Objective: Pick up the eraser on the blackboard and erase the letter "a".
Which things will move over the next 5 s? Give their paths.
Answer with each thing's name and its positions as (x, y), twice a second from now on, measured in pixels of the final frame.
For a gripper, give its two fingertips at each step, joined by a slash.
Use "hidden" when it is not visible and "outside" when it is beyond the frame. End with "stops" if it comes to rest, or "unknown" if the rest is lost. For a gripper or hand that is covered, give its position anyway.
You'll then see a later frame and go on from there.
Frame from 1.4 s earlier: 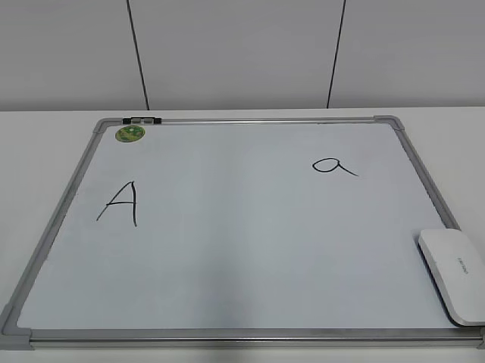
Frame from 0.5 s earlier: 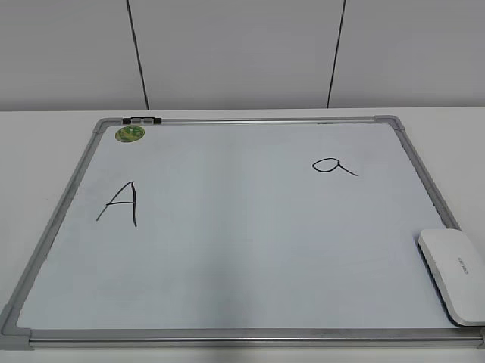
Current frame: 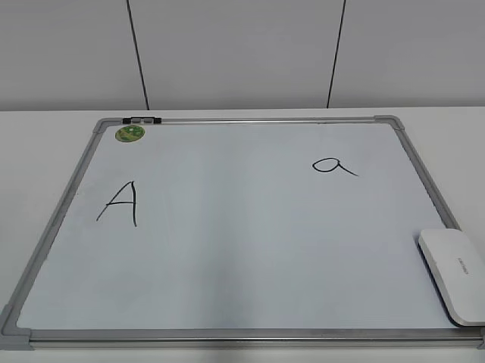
left gripper: outside outside outside (36, 190)/(0, 190) (58, 193)/(22, 193) (71, 194)/(38, 195) (68, 193)/(41, 197) (72, 195)/(50, 198) (75, 197)/(59, 200) (72, 197)/(60, 199) (70, 197)/(61, 199)

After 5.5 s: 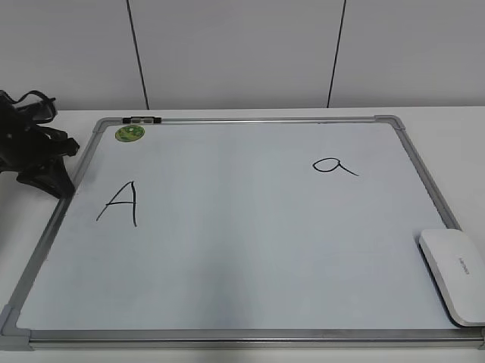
white eraser: (457, 278) (457, 278) (457, 278) (457, 278) (457, 278) (457, 278) (457, 278) (456, 246) (456, 215) (434, 174) (402, 160)
right gripper: outside outside outside outside (458, 287)/(483, 283) (440, 279)/(483, 276) (432, 284)/(483, 280) (432, 253)/(483, 245) (432, 222)/(483, 210) (411, 180)/(461, 167) (381, 165)/(426, 152)

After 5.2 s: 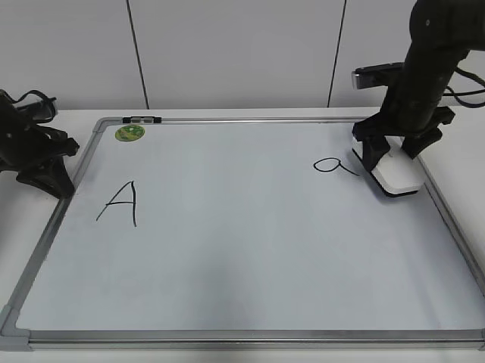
white eraser: (388, 166) (376, 167) (363, 162) (320, 168) (300, 169) (328, 160) (357, 141) (391, 104) (435, 151) (438, 178) (426, 188)
right gripper: (368, 170)/(411, 158) (358, 171)/(398, 158) (345, 167)/(384, 153) (304, 174)/(339, 156) (285, 176)/(320, 156) (313, 166)/(348, 149) (341, 147)/(377, 132) (370, 110)/(415, 95) (411, 158)/(462, 147) (414, 184)/(464, 177) (404, 192)/(452, 188)

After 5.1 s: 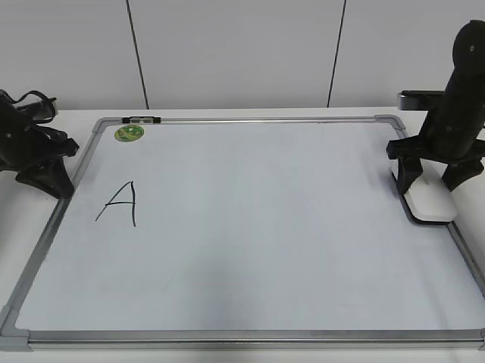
left gripper: (70, 197)/(60, 199) (70, 197)/(60, 199) (71, 189)/(55, 191) (66, 148)/(42, 152) (30, 47)/(1, 53) outside outside outside outside outside outside
right gripper: (402, 194)/(449, 191) (402, 188)/(449, 187) (404, 169)/(451, 167) (407, 128)/(454, 127) (441, 36)/(483, 36) outside outside outside outside outside outside

